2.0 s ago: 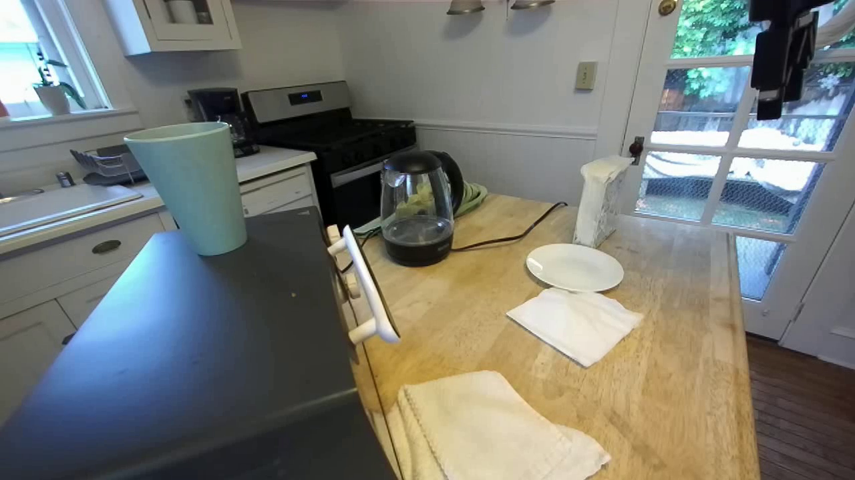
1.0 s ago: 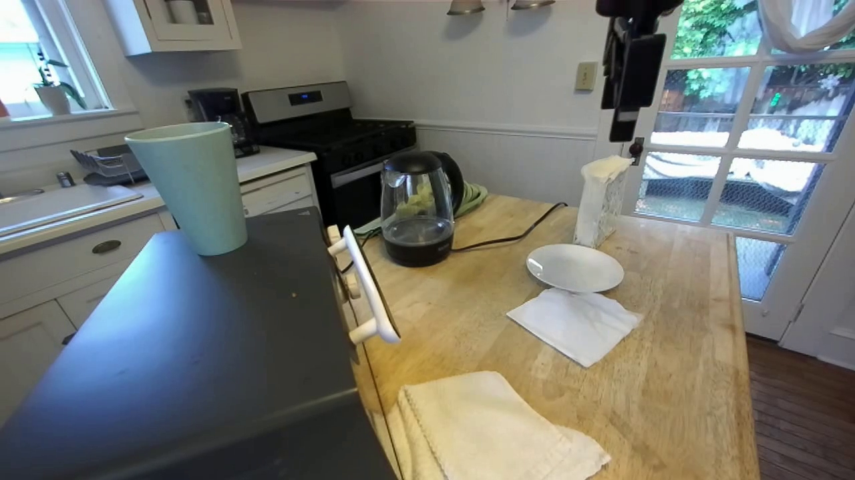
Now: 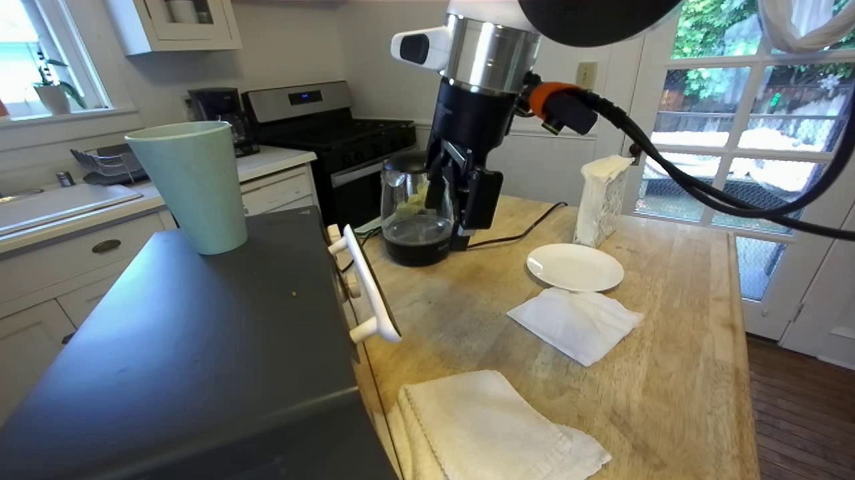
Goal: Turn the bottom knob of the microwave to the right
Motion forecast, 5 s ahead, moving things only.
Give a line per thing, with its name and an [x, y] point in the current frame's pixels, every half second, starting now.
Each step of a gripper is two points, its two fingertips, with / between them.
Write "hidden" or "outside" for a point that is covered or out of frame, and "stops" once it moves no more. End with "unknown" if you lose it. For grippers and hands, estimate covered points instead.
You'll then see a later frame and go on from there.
gripper: [433, 208]/[455, 247] [427, 210]/[451, 249] [400, 243]/[433, 279] [367, 259]/[403, 293] [366, 261]/[402, 295] [364, 275]/[400, 310] [360, 276]/[395, 310] [357, 275]/[390, 310] [355, 274]/[386, 309] stops

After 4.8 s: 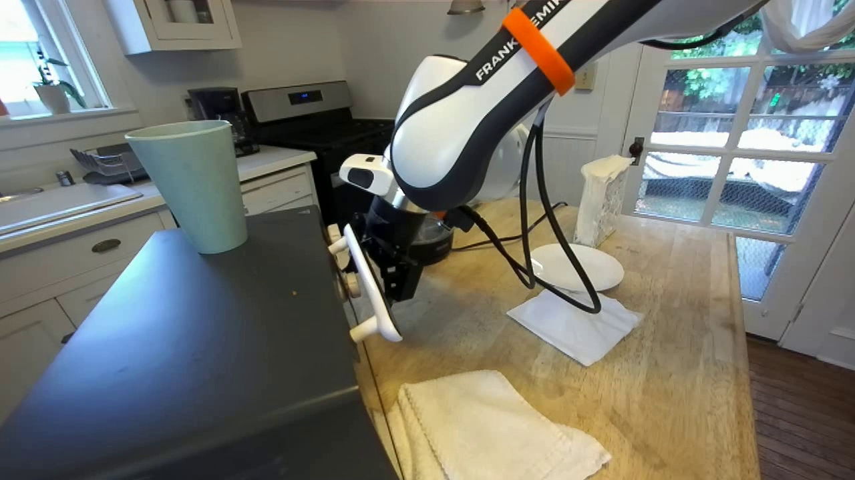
gripper: [353, 275]/[381, 310] [352, 278]/[378, 313] [347, 269]/[368, 308] [341, 251]/[360, 291] [346, 251]/[364, 290] [349, 262]/[362, 293] [353, 275]/[361, 295] [354, 276]/[361, 295] [359, 278]/[366, 295] [366, 280]/[370, 293] [369, 285]/[370, 295]

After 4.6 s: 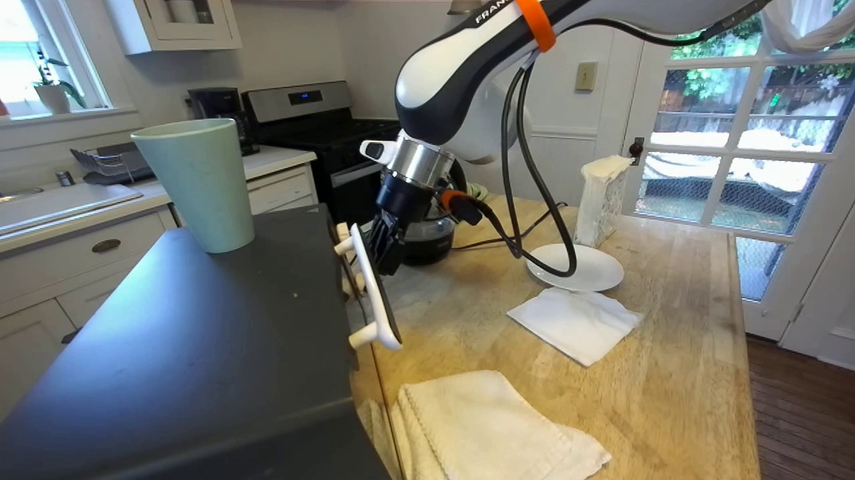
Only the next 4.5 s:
gripper: [367, 280]/[371, 292] [369, 286]/[370, 295] [371, 288]/[370, 295] [373, 290]/[370, 295] [374, 292]/[371, 295] [383, 270]/[376, 274] [385, 271]/[382, 282] [396, 254]/[398, 273] [441, 215]/[438, 240] [493, 194]/[486, 219]

